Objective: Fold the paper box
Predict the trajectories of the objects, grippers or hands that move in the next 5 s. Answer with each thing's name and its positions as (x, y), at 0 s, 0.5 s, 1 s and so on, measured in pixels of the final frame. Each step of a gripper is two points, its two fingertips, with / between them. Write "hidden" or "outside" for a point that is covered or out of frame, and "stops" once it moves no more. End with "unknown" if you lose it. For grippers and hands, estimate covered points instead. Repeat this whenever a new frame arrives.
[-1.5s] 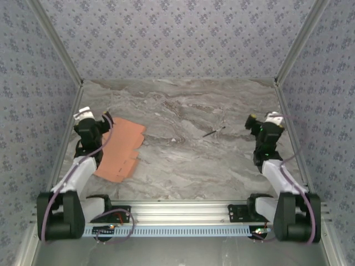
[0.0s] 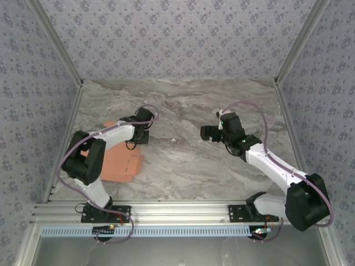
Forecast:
orange cardboard box blank: (114, 152) (131, 118) (132, 105) (133, 107) (130, 105) (144, 113) (158, 122) (168, 130) (165, 132) (166, 132) (172, 130)
robot's left gripper: (138, 139)/(138, 139) (134, 102)/(134, 102) (126, 89)/(126, 89) (124, 90)/(124, 90) (120, 93)/(120, 93) (121, 95)/(134, 89) (146, 95)/(161, 109) (163, 105)/(168, 123) (166, 115)/(168, 122) (167, 119)/(168, 119) (164, 116)/(164, 116)
robot's right gripper: (204, 130)/(222, 129) (184, 136)/(198, 126) (164, 144)/(173, 128) (151, 140)/(160, 127) (159, 126)/(160, 126) (184, 117)/(185, 117) (199, 117)/(199, 117) (193, 127)/(194, 127) (193, 129)/(194, 129) (194, 127)/(197, 120) (199, 120)/(202, 110)

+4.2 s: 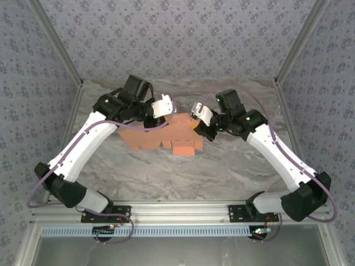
orange cardboard box blank: (164, 132) (168, 132) (175, 129) (177, 128) (177, 131) (177, 135) (177, 137) (178, 138) (178, 138) (177, 135) (177, 135)
robot's left gripper: (168, 118)/(169, 121) (164, 119)/(164, 119) (164, 115)/(164, 115) (165, 114)/(165, 114) (166, 114)/(166, 114) (168, 115)/(168, 115) (169, 115)/(169, 115) (169, 117)/(169, 117) stops
robot's right gripper: (193, 128)/(193, 128) (197, 125)/(202, 114) (200, 120)/(202, 110) (204, 113)/(204, 111) (202, 111)/(202, 111) (199, 113)/(199, 113) (199, 113)/(199, 113) (201, 116)/(201, 115) (201, 117)/(202, 116) (202, 119)/(205, 115) (202, 113)/(211, 103)

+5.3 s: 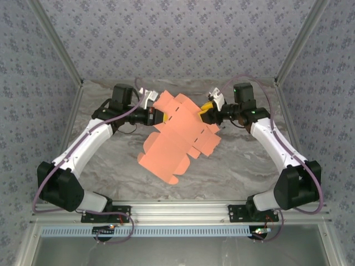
orange cardboard box blank: (177, 136) (177, 136) (177, 137) (177, 139) (177, 142) (179, 144) (180, 146) (182, 147) stops
robot's left gripper: (167, 118)/(167, 118) (166, 118)/(166, 118) (166, 118)/(166, 118) (166, 118)/(166, 118) (164, 128)/(166, 127) (149, 131)/(157, 130) (178, 146)/(183, 147) (184, 146)/(187, 147) (183, 148)/(186, 148) (187, 147)/(190, 147) (190, 145)/(192, 145)
robot's right gripper: (198, 114)/(201, 109) (197, 115)/(200, 111) (197, 116)/(197, 115) (196, 116)/(196, 116) (197, 129)/(197, 129) (199, 134)/(199, 134) (202, 130)/(202, 130) (202, 131)/(202, 131) (202, 132)/(202, 132) (201, 132)/(201, 132) (194, 135)/(195, 134)

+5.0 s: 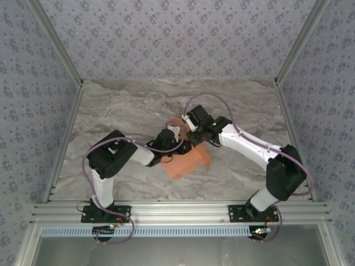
robot's left gripper: (190, 145)/(192, 145) (187, 146)/(191, 146) (182, 148)/(186, 147) (184, 147)/(186, 146) (182, 147)/(185, 146) (169, 142)/(174, 141) (153, 136)/(159, 134) (159, 136)/(166, 136) (166, 129)/(174, 133) (165, 129)/(174, 133) (162, 126)/(172, 130)
robot's right gripper: (194, 135)/(195, 134) (196, 133)/(196, 133) (199, 131)/(199, 131) (193, 133)/(193, 133) (194, 132)/(194, 132) (193, 129)/(193, 129) (192, 129)/(192, 129) (201, 124)/(201, 124) stops

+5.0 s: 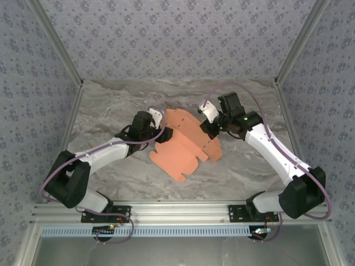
robot's left gripper: (162, 126)/(171, 130) (164, 129)/(174, 133) (167, 129)/(175, 132) (168, 131)/(175, 135) (168, 133)/(174, 137) (168, 134)/(175, 139) (158, 125)/(167, 131) (167, 125)/(174, 131) (171, 131)/(175, 135) (176, 135)/(180, 140) (178, 133)/(183, 140)

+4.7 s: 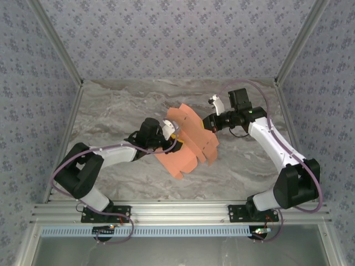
orange cardboard box blank: (186, 140) (184, 142) (182, 144) (182, 145) (181, 145) (180, 146) (186, 147) (187, 150) (187, 153) (188, 153) (190, 151)
robot's left gripper: (178, 137)/(183, 142) (173, 125)/(179, 132) (172, 116)/(178, 122) (174, 112)/(180, 115) (183, 117)/(186, 122) (184, 121)/(188, 126) (149, 116)/(158, 119) (138, 124)/(148, 123) (148, 131)/(157, 131) (152, 137)/(161, 137) (157, 137)/(165, 138)
robot's right gripper: (201, 124)/(201, 124) (202, 125)/(202, 125) (199, 126)/(199, 126) (198, 126)/(198, 126) (198, 125)/(198, 125) (198, 125)/(198, 125) (197, 126)/(197, 125) (192, 129)/(192, 129) stops

